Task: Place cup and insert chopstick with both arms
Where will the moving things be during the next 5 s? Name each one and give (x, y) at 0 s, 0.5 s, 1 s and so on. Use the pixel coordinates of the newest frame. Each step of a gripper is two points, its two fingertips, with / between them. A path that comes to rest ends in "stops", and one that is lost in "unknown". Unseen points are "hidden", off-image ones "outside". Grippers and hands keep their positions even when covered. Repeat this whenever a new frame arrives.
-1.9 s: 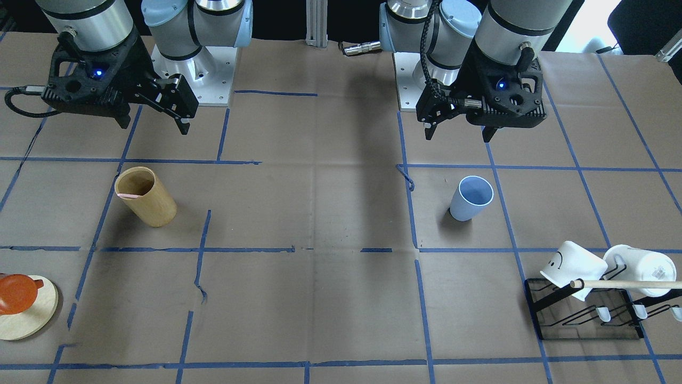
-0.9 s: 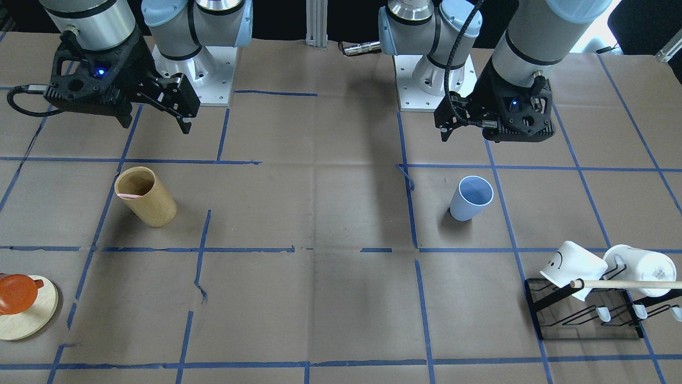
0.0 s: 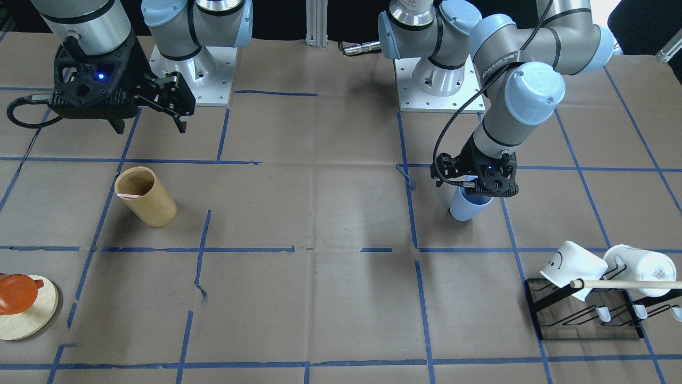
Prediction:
light blue cup: (470, 198) (468, 198) (464, 199) (455, 203) (419, 217) (374, 229) (335, 235) (319, 233) (313, 231) stops
pink chopstick: (143, 202) (143, 202) (143, 202) (143, 202) (143, 202) (143, 202) (143, 202) (140, 202) (139, 194) (139, 177) (144, 163)
robot's left gripper: (477, 185)/(439, 183) (467, 194)/(434, 192) (454, 196)/(444, 195) (450, 200)/(448, 200) (413, 211)/(411, 211) (344, 238)/(342, 238) (314, 235)/(311, 235) (302, 228)/(300, 228) (308, 224)/(289, 226) (326, 206)/(284, 208) (411, 167)/(361, 162)
robot's right gripper: (182, 129)/(125, 129) (140, 127)/(82, 137) (118, 146)/(65, 160) (135, 173)/(85, 184) (148, 178)/(101, 188) (146, 190)/(101, 200) (138, 198)/(118, 203) (125, 202)/(122, 203) (102, 202)/(98, 203) (96, 182)/(92, 182) (110, 165)/(106, 165)

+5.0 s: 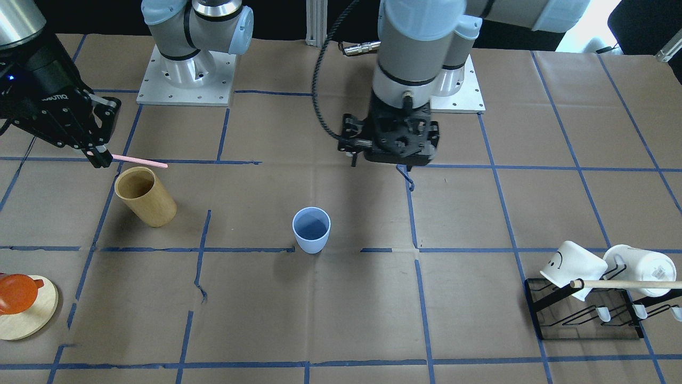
pink chopstick: (140, 161) (197, 187) (238, 206) hidden hidden hidden hidden hidden hidden (310, 238) (310, 238)
robot's left gripper: (403, 169)/(353, 165) (471, 149)/(420, 142) (489, 148)/(437, 142) (491, 141)/(441, 140) (486, 139)/(435, 138) (483, 138)/(433, 137) stops
robot's right gripper: (107, 165)/(103, 165) (154, 187)/(149, 187) (255, 226)/(251, 225) (295, 238)/(291, 237) (299, 247)/(295, 246) (300, 256)/(297, 255) (313, 254)/(292, 251) (297, 228)/(244, 220) (219, 164)/(160, 159) (191, 132)/(135, 128) (191, 132)/(135, 128)

